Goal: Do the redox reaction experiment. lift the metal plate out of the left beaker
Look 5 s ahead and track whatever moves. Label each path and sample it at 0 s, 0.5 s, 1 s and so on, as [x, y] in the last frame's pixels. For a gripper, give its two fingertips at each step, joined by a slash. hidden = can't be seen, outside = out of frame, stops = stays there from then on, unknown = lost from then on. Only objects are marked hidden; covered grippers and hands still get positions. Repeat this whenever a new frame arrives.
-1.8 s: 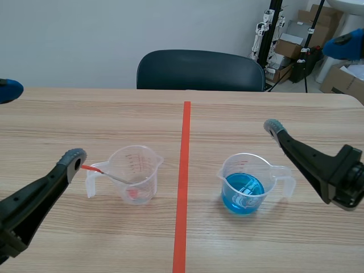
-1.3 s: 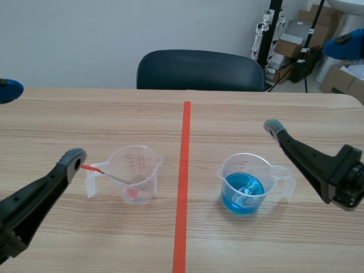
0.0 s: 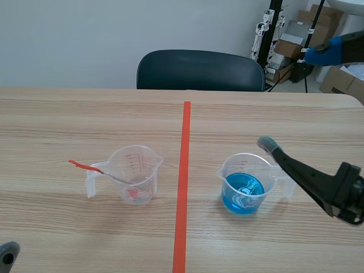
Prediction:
robot's left gripper: outside/[4, 245] outside outside [5, 238]/[64, 257] [3, 237]/[62, 261] outside/[58, 268] [1, 242]/[61, 272] stops
robot's right gripper: [269, 138]/[316, 59] [252, 156]/[285, 88] [216, 194]/[237, 125] [194, 195]/[213, 128] [168, 208]/[183, 145] [141, 205]/[156, 140] [114, 200]/[128, 135] [101, 200]/[118, 138] [106, 186]/[116, 152] [110, 179]/[114, 166] [112, 173]/[112, 173]

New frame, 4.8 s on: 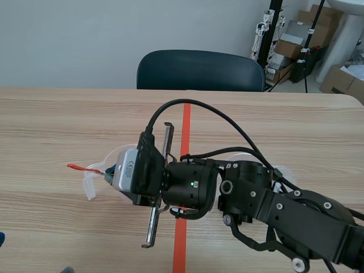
metal plate with red loop: [122, 180] [122, 180] [119, 175] [121, 164] [124, 152] [125, 132] [126, 99] [127, 80] [122, 73] [116, 77] [118, 75]
robot's right gripper: [112, 173]/[112, 173] [112, 173]/[112, 173] [113, 165]/[114, 164] [123, 154]/[123, 153] [126, 152]/[127, 152] [130, 108]/[131, 108] [126, 67]/[127, 67] [134, 44]/[134, 44] [125, 39]/[125, 39] [119, 32]/[120, 31] [120, 35]/[121, 35]

